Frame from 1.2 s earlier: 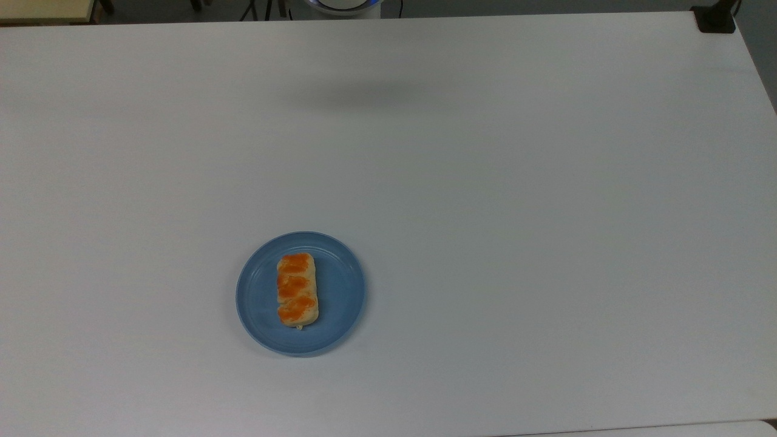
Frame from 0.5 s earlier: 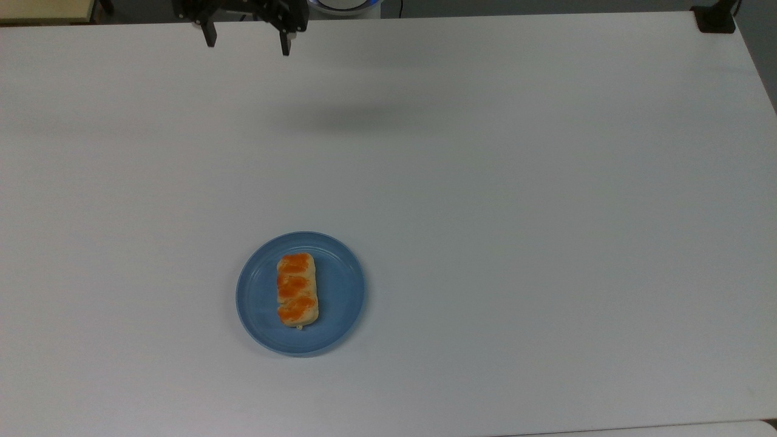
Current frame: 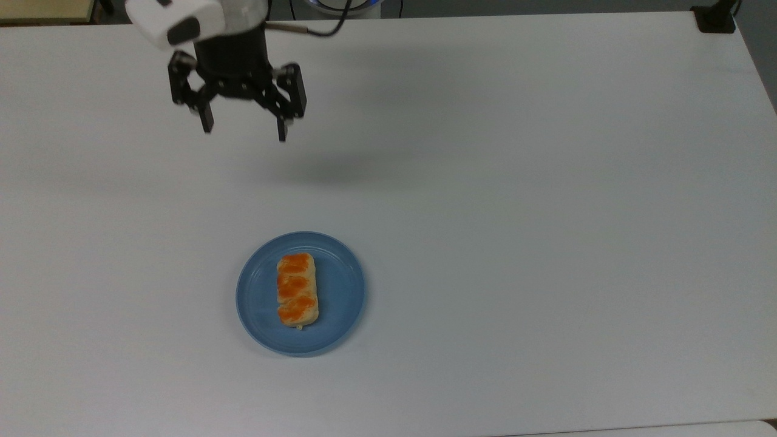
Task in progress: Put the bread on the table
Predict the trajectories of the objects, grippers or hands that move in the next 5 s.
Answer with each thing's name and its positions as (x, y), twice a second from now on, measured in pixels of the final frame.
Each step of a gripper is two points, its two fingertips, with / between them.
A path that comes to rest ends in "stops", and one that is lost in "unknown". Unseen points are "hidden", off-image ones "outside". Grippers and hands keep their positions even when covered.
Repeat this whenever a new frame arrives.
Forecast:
bread roll with orange stripes: (297, 290) (297, 290) (297, 290) (297, 290) (295, 293) (273, 263) (200, 157) (143, 84) (117, 78) (112, 103) (117, 123)
gripper: (208, 131)/(278, 140) (245, 205)/(309, 211) (255, 250)/(317, 264) (264, 276)/(322, 293) (277, 299)/(315, 311) (260, 280)/(291, 289) (179, 147)/(214, 155) (121, 72)/(153, 73) (97, 64)/(125, 64) (106, 115)/(131, 120) (93, 122)/(139, 133)

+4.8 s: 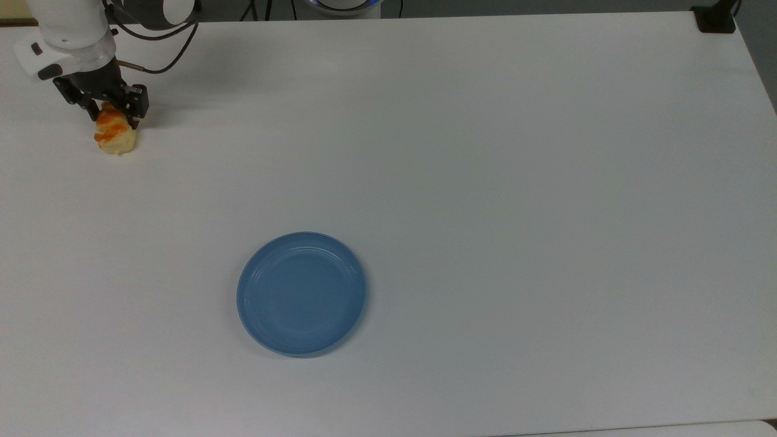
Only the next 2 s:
gripper: (100, 126)/(136, 134) (84, 105)/(135, 117) (76, 34)/(130, 48) (156, 8)/(217, 23) (218, 21)/(288, 27)

